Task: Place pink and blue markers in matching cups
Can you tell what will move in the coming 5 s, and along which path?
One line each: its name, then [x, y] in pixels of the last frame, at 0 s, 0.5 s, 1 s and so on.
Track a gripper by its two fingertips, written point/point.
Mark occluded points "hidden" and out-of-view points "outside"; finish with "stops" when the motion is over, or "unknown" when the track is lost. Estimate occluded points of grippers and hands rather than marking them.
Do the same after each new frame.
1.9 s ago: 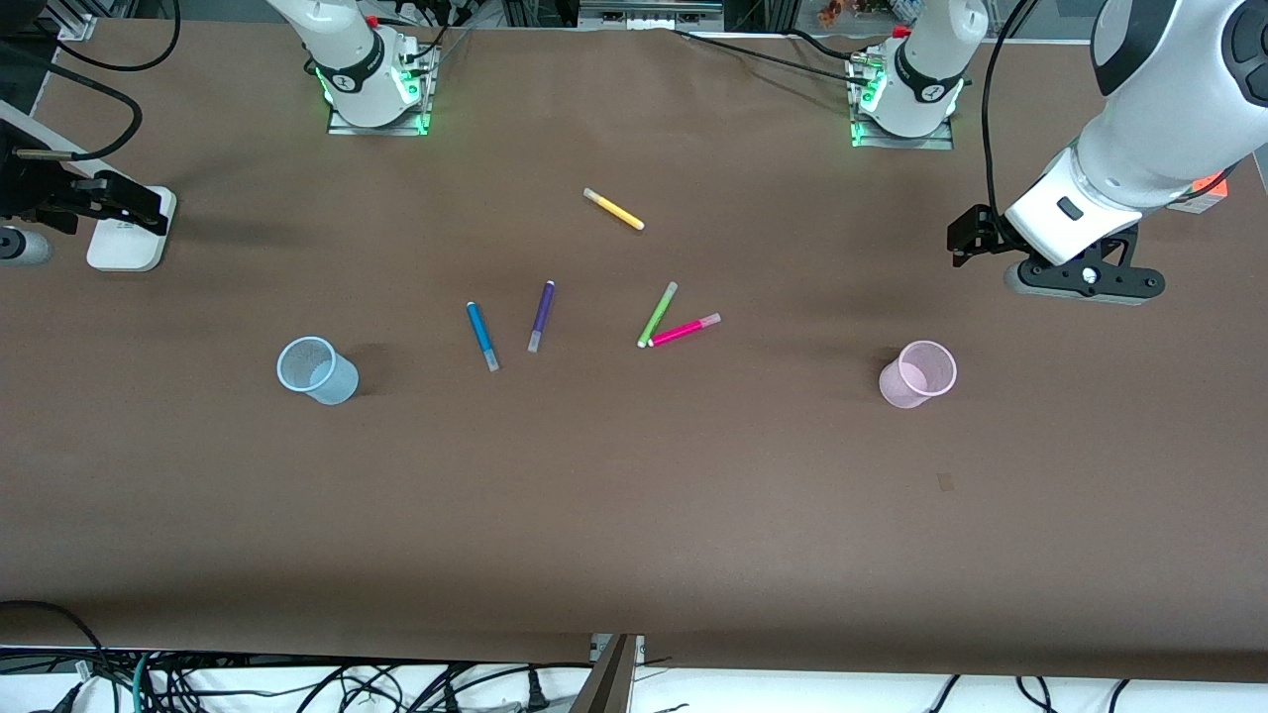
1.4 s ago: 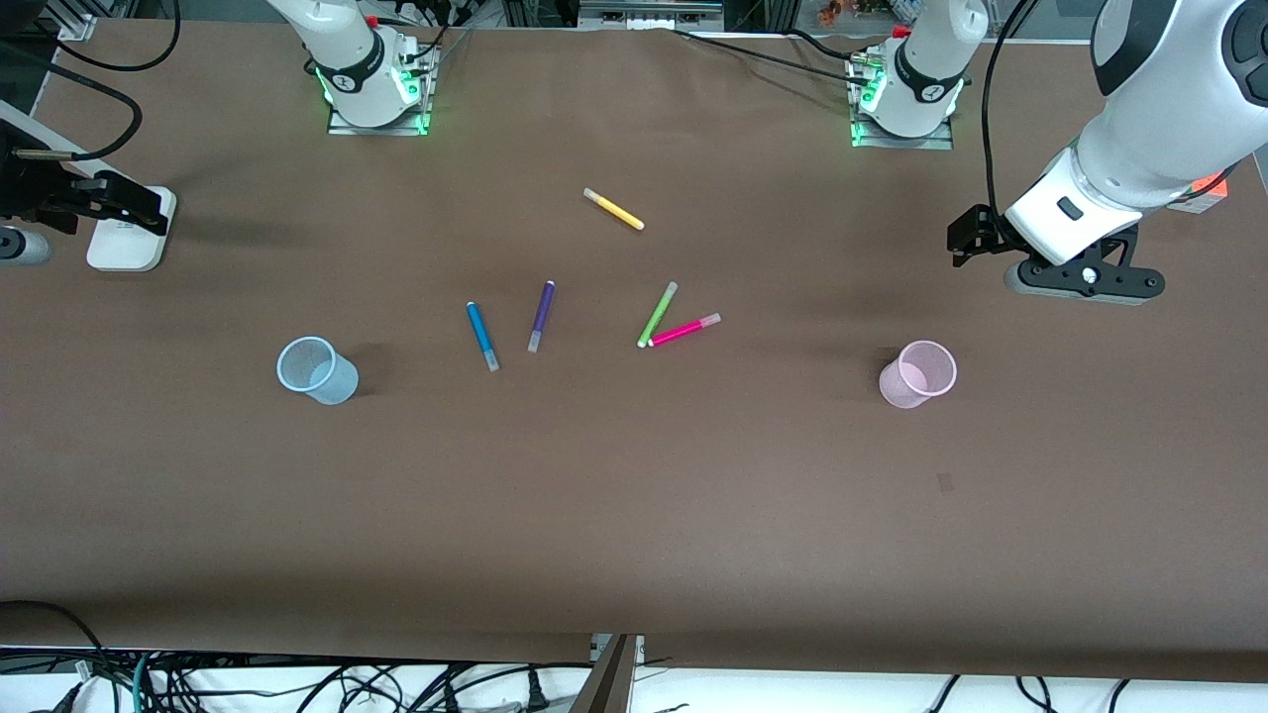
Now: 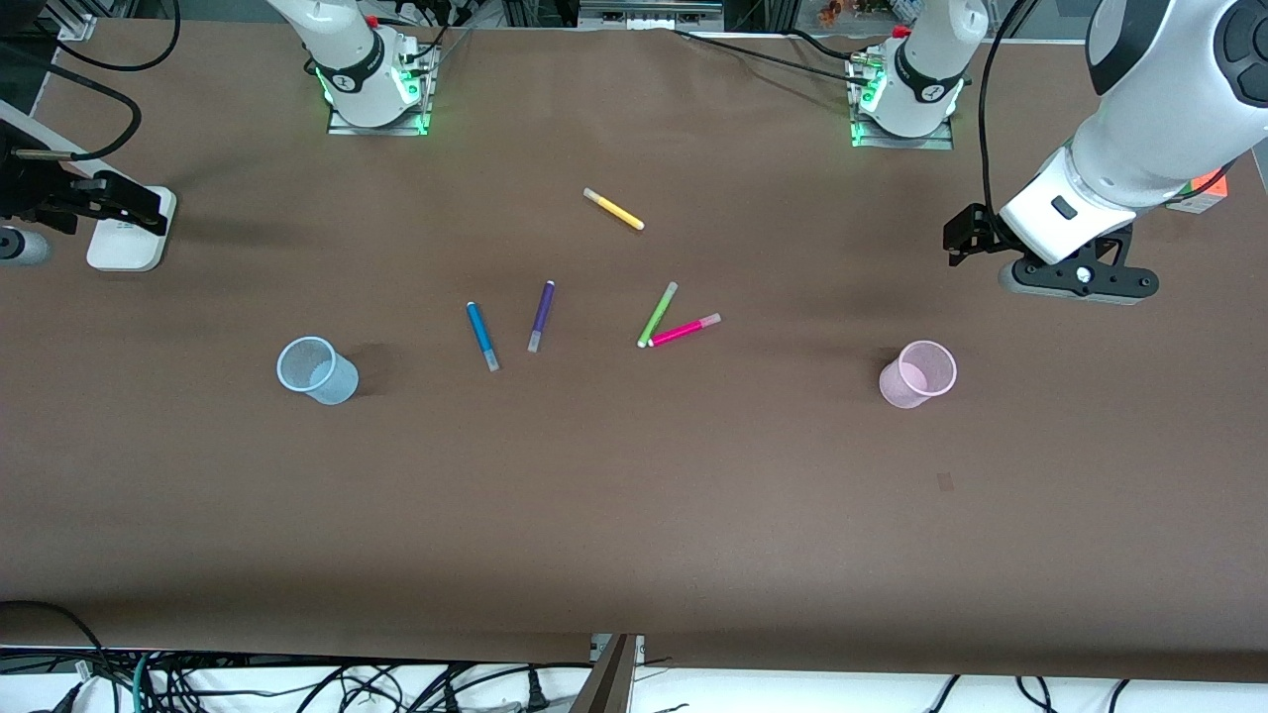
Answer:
robot's left gripper: [954, 258]/[1030, 267] [953, 258]/[1029, 266] [952, 258]/[1028, 266] [951, 256]/[1026, 264] [950, 255]/[1025, 264] [858, 268]/[929, 271] [747, 319]/[806, 311] [725, 331]/[781, 321] [703, 322]/[755, 334] [721, 323]/[762, 356] [707, 318]/[738, 359]
robot's right gripper: [77, 226]/[160, 228] [77, 226]/[160, 228] [106, 241]/[185, 240] [226, 285]/[297, 274] [346, 334]/[409, 315] [418, 368]/[473, 348] [449, 368]/[498, 348] [461, 370]/[509, 350] [474, 366]/[505, 353] [487, 364]/[495, 361] [460, 379]/[469, 374]

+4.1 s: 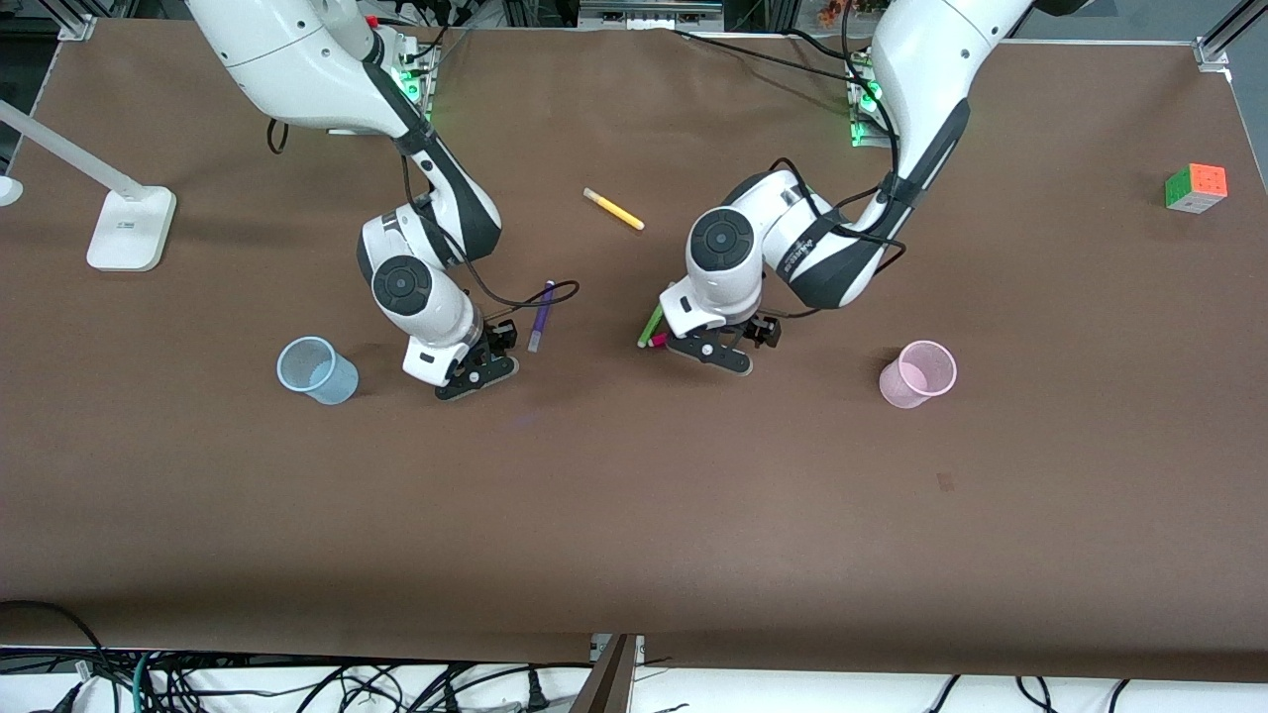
pink marker: [684, 331] [684, 331] [684, 331] [684, 331] [684, 331] [684, 331] [684, 331] [685, 334] [705, 354] [757, 368] [831, 368]
robot's left gripper: [706, 322]/[756, 339] [718, 324]/[757, 360] [707, 318]/[737, 359] [710, 328]/[735, 372] [691, 302]/[710, 346] [690, 302]/[708, 346] [684, 304]/[702, 348] [690, 321]/[701, 346] [710, 346]/[714, 354] [762, 355]/[767, 364] [841, 345]/[850, 354]
robot's right gripper: [478, 364]/[502, 355] [486, 367]/[495, 364] [449, 381]/[458, 376] [412, 386]/[420, 378] [381, 392]/[386, 381] [352, 383]/[355, 372] [341, 370]/[341, 359] [314, 359]/[313, 348] [314, 357]/[314, 346] [321, 354]/[321, 344] [325, 359]/[323, 338]

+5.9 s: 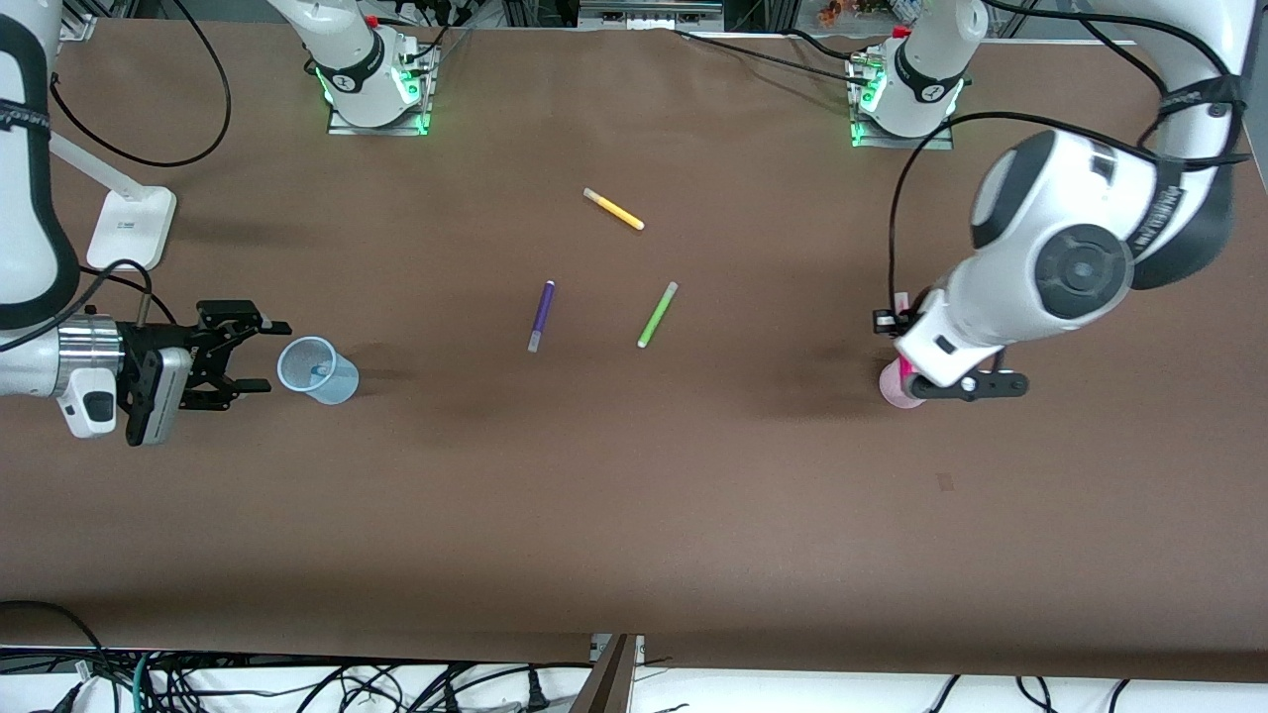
pink marker: [903, 341] [943, 376] [928, 384] [919, 376] [915, 365] [922, 359] [916, 368] [907, 376] stops
robot's left gripper: [893, 329]/[906, 329] [940, 355]/[952, 359] [944, 375]/[951, 385] [923, 369]/[925, 381] [914, 363]/[915, 374] [917, 358]/[918, 369] [917, 355]/[920, 380] [946, 340]/[954, 398] [1031, 313]/[1068, 375] [1032, 290]/[1099, 317] [986, 264]/[1063, 278]
robot's right gripper: [270, 383]/[289, 331] [241, 375]/[289, 345] [189, 315]/[257, 304] [137, 275]/[213, 267] [115, 218]/[195, 212] [103, 209]/[182, 206] [100, 210]/[179, 210] [95, 216]/[175, 216] stops

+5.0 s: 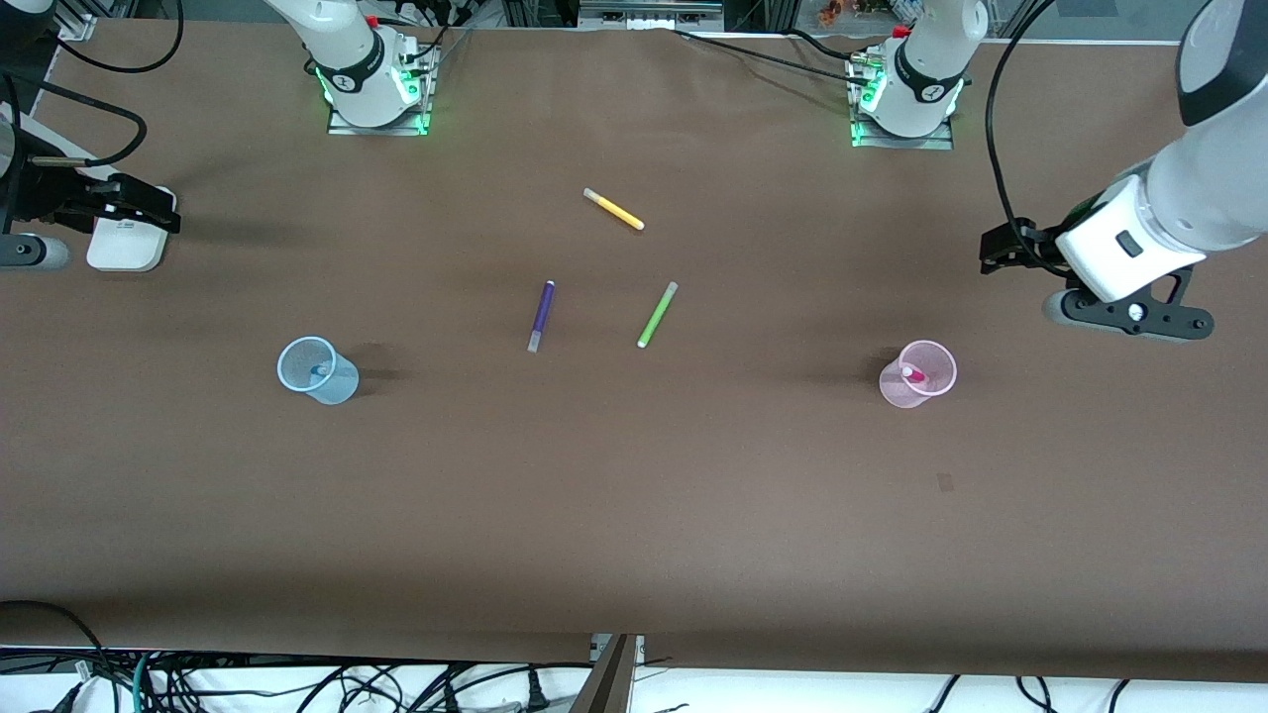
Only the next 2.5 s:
robot's left gripper: [986, 265]/[1064, 278] [980, 258]/[1057, 270] [971, 245]/[1053, 256] [986, 236]/[1068, 242] [990, 230]/[1073, 236] [993, 242]/[1076, 248]

